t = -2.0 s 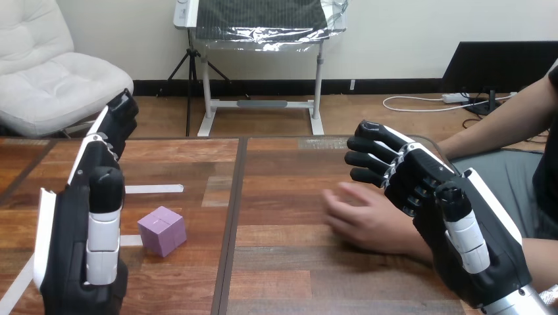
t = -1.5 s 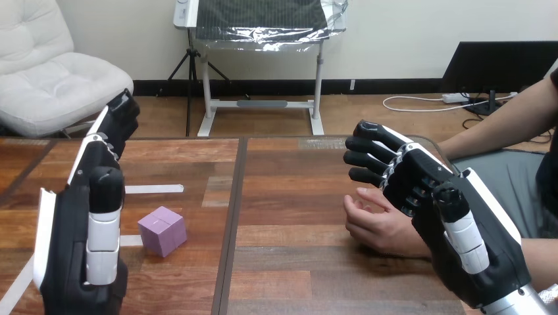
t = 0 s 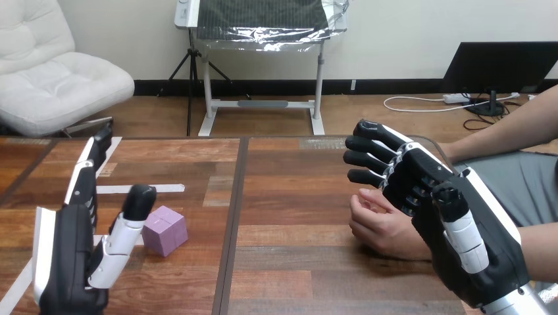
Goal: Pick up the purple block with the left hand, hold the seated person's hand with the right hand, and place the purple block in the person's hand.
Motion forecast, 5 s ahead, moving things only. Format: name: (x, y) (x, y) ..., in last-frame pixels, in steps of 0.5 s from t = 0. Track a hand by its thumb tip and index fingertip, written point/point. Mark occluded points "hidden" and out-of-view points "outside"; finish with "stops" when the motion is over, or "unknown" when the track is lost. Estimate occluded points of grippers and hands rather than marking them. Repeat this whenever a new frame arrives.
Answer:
left robot hand: (145, 189)/(110, 125) (164, 189)/(114, 133) (178, 189)/(119, 137) (185, 194)/(121, 143) (194, 202)/(127, 150) (199, 208)/(129, 157) (198, 213)/(129, 164) (202, 220)/(134, 171) (204, 227)/(140, 180) (204, 230)/(144, 187) (206, 232)/(148, 190)

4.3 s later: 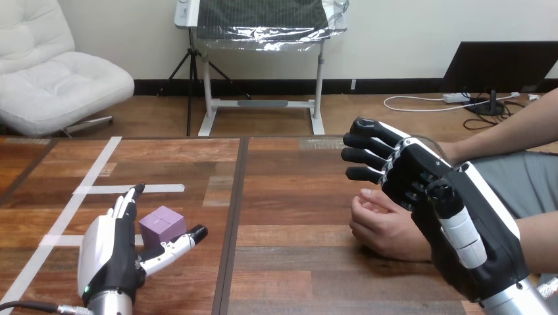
left robot hand: (204, 230)/(143, 185) (205, 231)/(146, 189) (207, 233)/(151, 191) (206, 231)/(152, 190) (205, 231)/(151, 192) (204, 230)/(152, 192) (203, 228)/(154, 191) (202, 227)/(155, 191) (203, 232)/(157, 197) (203, 235)/(160, 199) (204, 235)/(162, 199)

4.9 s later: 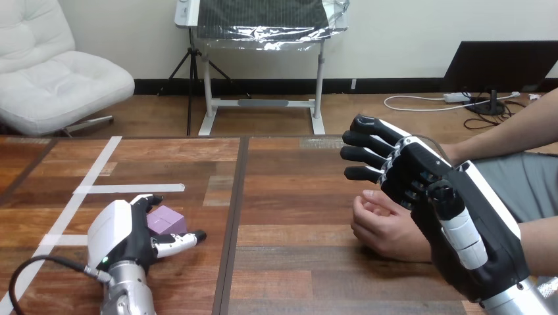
purple block: (164, 231) (164, 231) (164, 231) (164, 231) (165, 231) (172, 235) (175, 234) (177, 231) (178, 231) (180, 225) (185, 219)
left robot hand: (204, 235)/(161, 199) (205, 237)/(163, 200) (201, 236)/(162, 199) (194, 235)/(160, 199) (192, 238)/(165, 203) (199, 240)/(174, 209) (204, 239)/(180, 210) (207, 237)/(182, 208) (208, 235)/(183, 205) (214, 230)/(187, 198) (222, 223)/(192, 190)
right robot hand: (442, 187)/(352, 123) (442, 187)/(352, 123) (440, 188)/(352, 123) (442, 188)/(353, 121) (444, 188)/(353, 120) (444, 188)/(353, 120) (444, 188)/(353, 120) (444, 188)/(353, 120) (442, 187)/(356, 119) (439, 187)/(359, 119) (429, 194)/(355, 130)

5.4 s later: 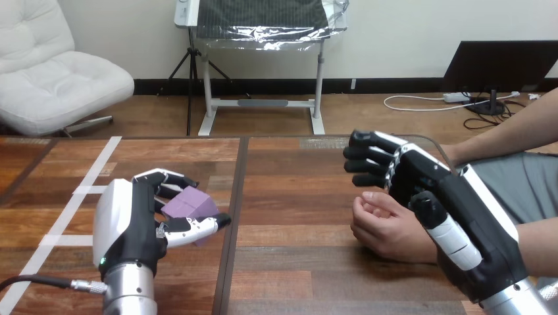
purple block: (189, 214) (191, 193) (185, 163) (180, 151) (182, 157) (185, 163) (186, 167) (189, 168) (191, 169) stops
left robot hand: (228, 218)/(197, 184) (233, 199)/(197, 160) (232, 173)/(193, 128) (229, 161)/(188, 113) (230, 167)/(189, 118) (232, 172)/(192, 124) (232, 175)/(194, 128) (235, 177)/(196, 129) (236, 179)/(198, 131) stops
right robot hand: (421, 200)/(351, 138) (402, 210)/(359, 150) (400, 205)/(382, 139) (412, 192)/(406, 120) (418, 193)/(417, 114) (421, 206)/(423, 126) (427, 231)/(434, 144) (435, 254)/(434, 164) (445, 273)/(434, 180) (455, 281)/(432, 191) (456, 285)/(429, 199)

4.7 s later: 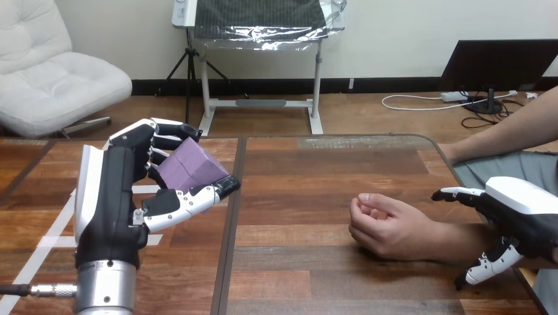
right robot hand: (457, 285)/(432, 197) (456, 285)/(428, 201) (454, 287)/(426, 208) (452, 286)/(426, 210) (452, 285)/(427, 211) (452, 285)/(430, 216) (452, 285)/(432, 220) (450, 285)/(435, 223) (450, 285)/(437, 225) (448, 285)/(440, 226) (446, 281)/(441, 226)

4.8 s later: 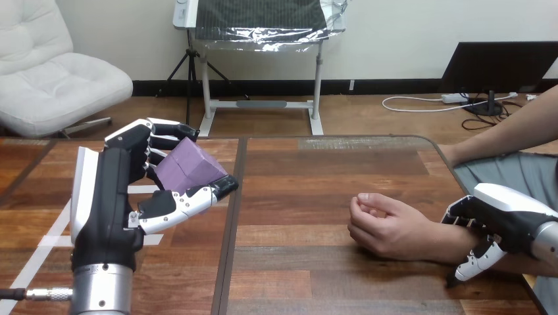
purple block: (189, 172) (189, 172) (191, 182) (193, 189) (195, 190) (199, 188) (207, 188) (218, 189) (231, 183) (246, 175) (265, 166)
left robot hand: (235, 182)/(197, 134) (235, 182)/(197, 135) (234, 188)/(197, 145) (233, 193)/(198, 153) (233, 192)/(200, 156) (235, 189)/(203, 156) (241, 187)/(211, 157) (250, 187)/(221, 159) (262, 181)/(235, 154) (276, 173)/(250, 146) (295, 164)/(270, 137)
right robot hand: (447, 284)/(441, 226) (444, 277)/(440, 225) (442, 274)/(441, 225) (440, 269)/(440, 223) (436, 261)/(435, 217) (429, 252)/(427, 208) (421, 244)/(417, 200) (412, 240)/(407, 195) (399, 237)/(394, 190) (388, 233)/(381, 187) (379, 230)/(374, 184)
human hand: (357, 196)/(353, 199) (355, 196)/(350, 198) (352, 197)/(340, 202) (349, 198)/(328, 209) (345, 194)/(314, 218) (336, 187)/(302, 219) (325, 179)/(290, 220) (314, 172)/(276, 223) (299, 166)/(259, 224) (289, 155)/(246, 214) (284, 147)/(242, 198)

